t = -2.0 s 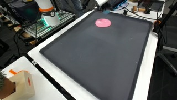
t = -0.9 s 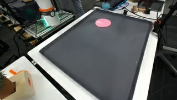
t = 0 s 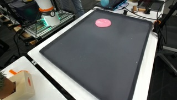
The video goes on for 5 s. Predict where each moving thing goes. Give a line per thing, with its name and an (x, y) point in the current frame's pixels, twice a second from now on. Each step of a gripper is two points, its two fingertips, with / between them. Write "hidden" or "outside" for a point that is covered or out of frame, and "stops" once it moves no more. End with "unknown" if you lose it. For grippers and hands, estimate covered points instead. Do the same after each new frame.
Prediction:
blue plastic spoon: (105, 2) (104, 1) (104, 1) (105, 0) (105, 1) (102, 1) (98, 2) (99, 8) (101, 16) (101, 19) (102, 21)
gripper: outside outside outside outside outside outside (99, 2)/outside (98, 8)/(99, 2) (99, 16)/(100, 10) (100, 18)/(101, 12) (100, 21)/(101, 15)

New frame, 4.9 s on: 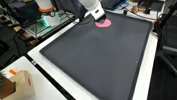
blue plastic spoon: (102, 21) (102, 22) (101, 22) (101, 23) (101, 23) (101, 23) (102, 22) (104, 17) (105, 11) (105, 7) (105, 6)
gripper: (100, 20)/(101, 15) (100, 22)/(101, 16) (100, 23)/(101, 17) (100, 23)/(101, 18) (100, 24)/(102, 19) (100, 24)/(102, 19) (101, 22)/(103, 17) (103, 18)/(105, 12) (105, 9)/(107, 3) (106, 1)/outside outside

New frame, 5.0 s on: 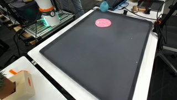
blue plastic spoon: (105, 6) (104, 6) (103, 6) (103, 5) (103, 7) (103, 9) (102, 12) (102, 14) (102, 16) (103, 16) (103, 16)
gripper: outside outside outside outside outside outside/(108, 1) (106, 2)/(108, 5) (105, 4)/(107, 8) (105, 6)/(107, 10) (107, 7)/(108, 11) (108, 7)/(109, 10)

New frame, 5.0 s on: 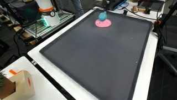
blue plastic spoon: (103, 16) (105, 13) (108, 11) (108, 9) (107, 7) (107, 8) (107, 10) (107, 11) (105, 11) (104, 11) (104, 12)
gripper: (108, 7)/(109, 10) (109, 4)/(111, 6) (112, 2)/(114, 2) (111, 2)/(113, 1) (109, 1)/outside (109, 3)/outside (107, 7)/(109, 2) (106, 9)/(107, 4) (105, 11)/(106, 5) (103, 11)/(104, 5) (102, 11)/(104, 6)

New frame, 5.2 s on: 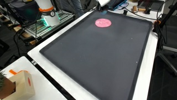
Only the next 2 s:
blue plastic spoon: (103, 12) (103, 10) (104, 7) (104, 4) (104, 2)
gripper: (103, 11)/(104, 5) (103, 9)/(105, 3) (103, 4)/outside outside outside

